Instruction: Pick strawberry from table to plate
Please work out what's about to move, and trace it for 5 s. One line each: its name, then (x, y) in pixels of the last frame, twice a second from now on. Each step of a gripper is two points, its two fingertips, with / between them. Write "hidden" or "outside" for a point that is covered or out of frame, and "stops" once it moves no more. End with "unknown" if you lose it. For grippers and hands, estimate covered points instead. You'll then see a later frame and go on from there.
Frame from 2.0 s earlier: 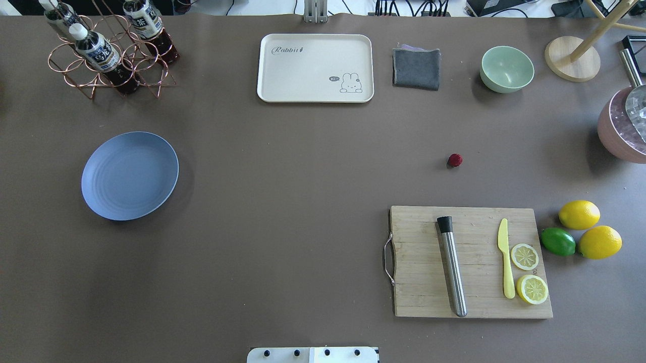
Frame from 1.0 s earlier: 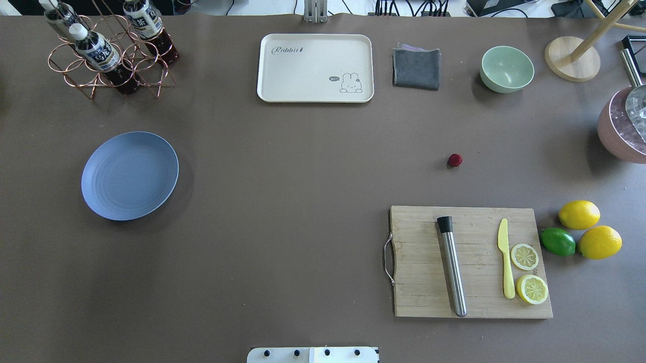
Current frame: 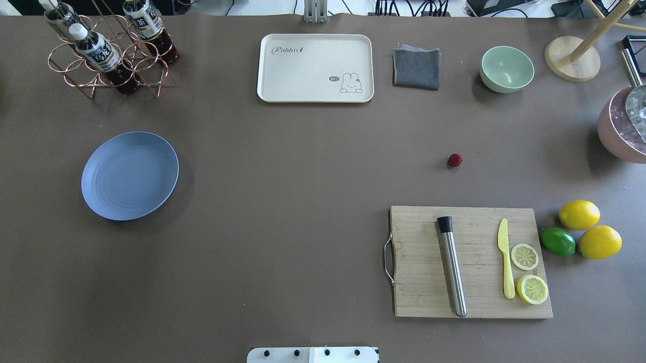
robot's left gripper: outside outside outside outside outside outside outside outside outside/(4, 156) (43, 168)/(72, 166) (74, 172)/(103, 170)
robot's right gripper: outside outside outside outside outside outside outside outside outside (610, 115)/outside (585, 121)/(622, 124)

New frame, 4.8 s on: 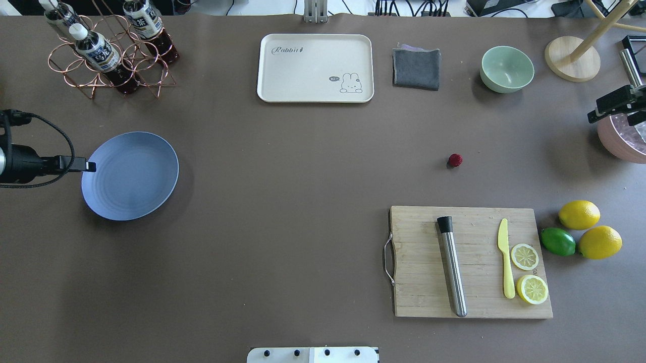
blue plate: (130, 175) (130, 175) (131, 175) (140, 177) (188, 171) (239, 165) (287, 171) (318, 196) (319, 206) stops
robot's left gripper: (69, 171)/(98, 169) (79, 172)/(106, 169) (92, 171)/(103, 170) (103, 173)/(104, 173) (109, 152)/(110, 151) (173, 149)/(174, 149) (251, 178)/(252, 178) (272, 201)/(273, 200) (273, 211)/(274, 211) (266, 213)/(285, 208) (258, 214)/(293, 205)
robot's right gripper: (591, 119)/(628, 121) (581, 123)/(618, 126) (580, 123)/(617, 126) (580, 123)/(617, 126) (579, 122)/(616, 126) (551, 120)/(587, 122) (497, 126)/(533, 128) (465, 140)/(501, 143) (458, 152)/(494, 153) (454, 158)/(490, 159) (447, 155)/(481, 156)

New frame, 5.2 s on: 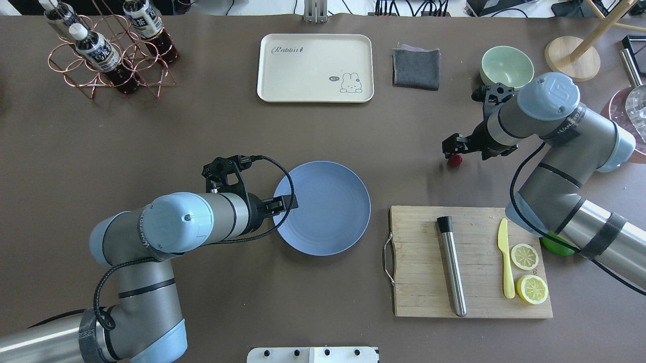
red strawberry: (455, 160) (455, 160) (453, 158) (428, 147) (387, 155) (348, 179) (332, 196) hidden hidden hidden (323, 216)
robot's left gripper: (257, 214)/(292, 204) (256, 212)/(291, 203) (256, 209)/(292, 200) (223, 181)/(260, 176) (166, 157)/(205, 160) (119, 161)/(158, 165) (74, 179)/(113, 182) (62, 184)/(101, 188) (62, 184)/(101, 188) (64, 183)/(103, 187) (38, 176)/(78, 183)
robot's right gripper: (446, 154)/(479, 156) (439, 156)/(468, 158) (445, 156)/(457, 156) (423, 139)/(436, 140) (377, 150)/(390, 152) (338, 177)/(351, 177) (319, 203)/(333, 202) (315, 212)/(328, 211) (316, 215)/(329, 213) (307, 211)/(341, 209) (329, 179)/(369, 179)

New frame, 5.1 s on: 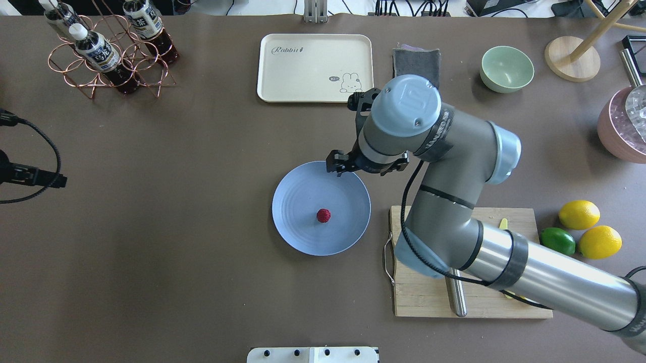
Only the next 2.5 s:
robot's left gripper: (28, 174)/(68, 182) outside outside outside outside outside
robot's right gripper: (339, 173)/(379, 172) (466, 135)/(505, 127) (619, 119)/outside outside outside outside

